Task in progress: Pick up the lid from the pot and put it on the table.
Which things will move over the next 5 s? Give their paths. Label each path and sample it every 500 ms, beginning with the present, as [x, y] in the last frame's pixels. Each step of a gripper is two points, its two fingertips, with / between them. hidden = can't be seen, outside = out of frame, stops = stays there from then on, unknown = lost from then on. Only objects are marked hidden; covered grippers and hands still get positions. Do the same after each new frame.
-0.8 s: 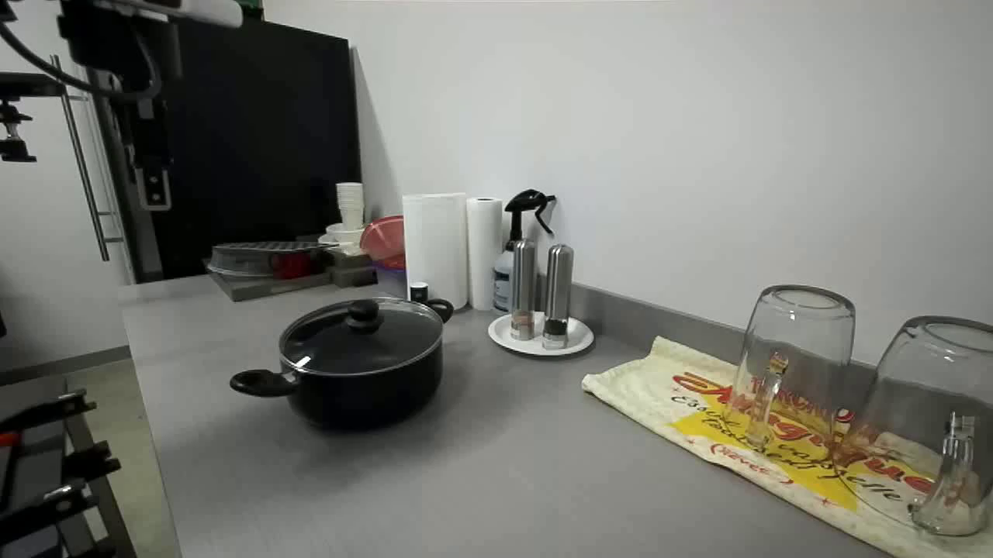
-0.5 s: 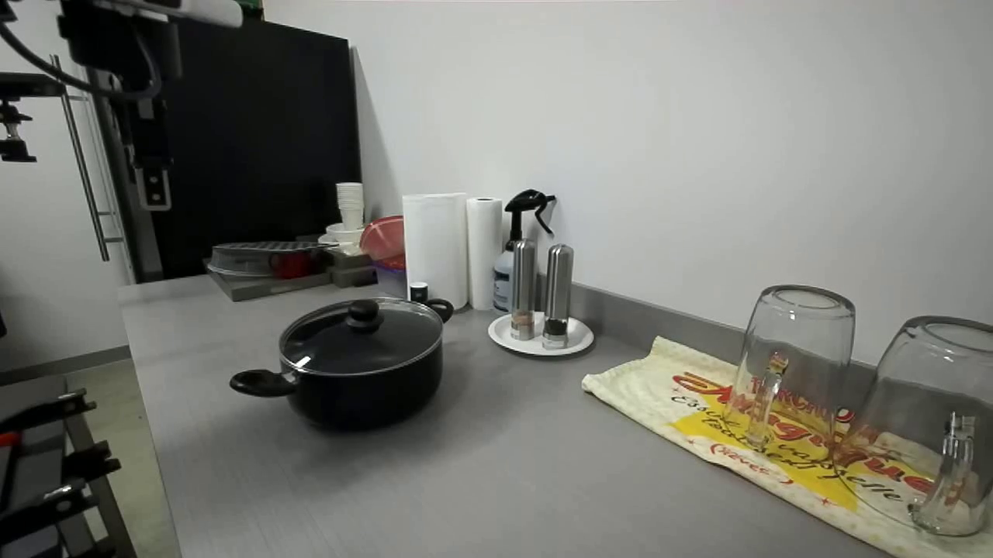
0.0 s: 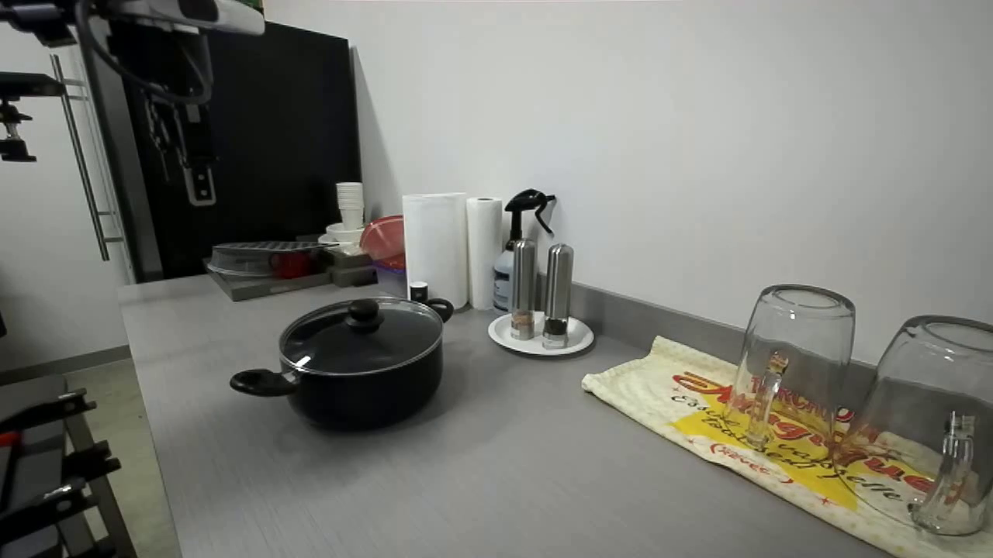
gripper: [205, 203]/[184, 186] [291, 217]/[264, 207] [366, 238]/[338, 231] [406, 267]/[380, 260] [390, 309]/[365, 298] [385, 312]/[361, 301] [378, 314]/[354, 302] [369, 315]/[346, 302] stops

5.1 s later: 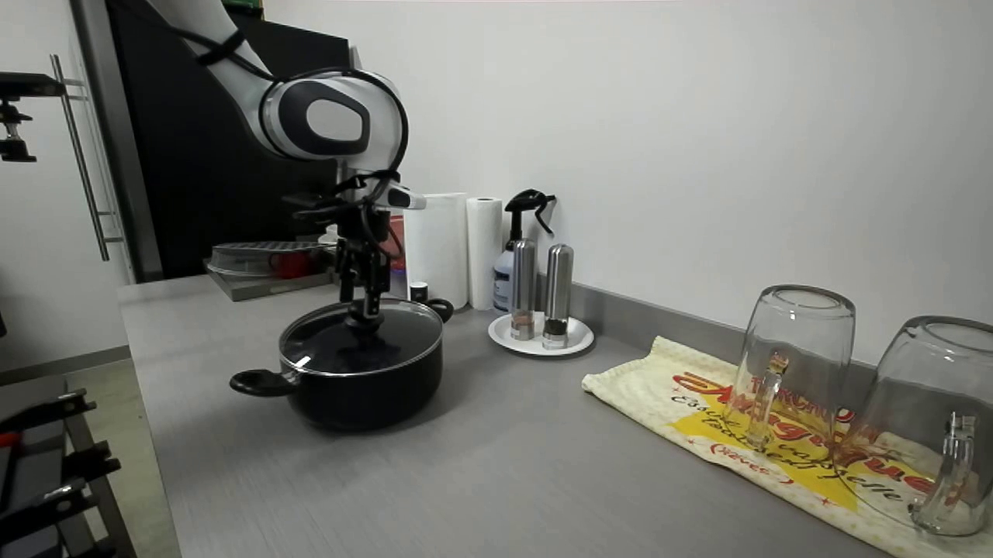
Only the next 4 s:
glass pot lid with black knob: [362, 336] [360, 333] [360, 331] [337, 310] [278, 270] [201, 275] [205, 292] [223, 310] [247, 327]
gripper: [370, 318]/[347, 304] [369, 319]/[355, 310] [370, 316]/[357, 309] [349, 297]/[335, 290] [291, 253]/[273, 249] [216, 257]/[193, 254] [208, 272]/[185, 272] [240, 296]/[218, 297] [258, 310]/[237, 311]

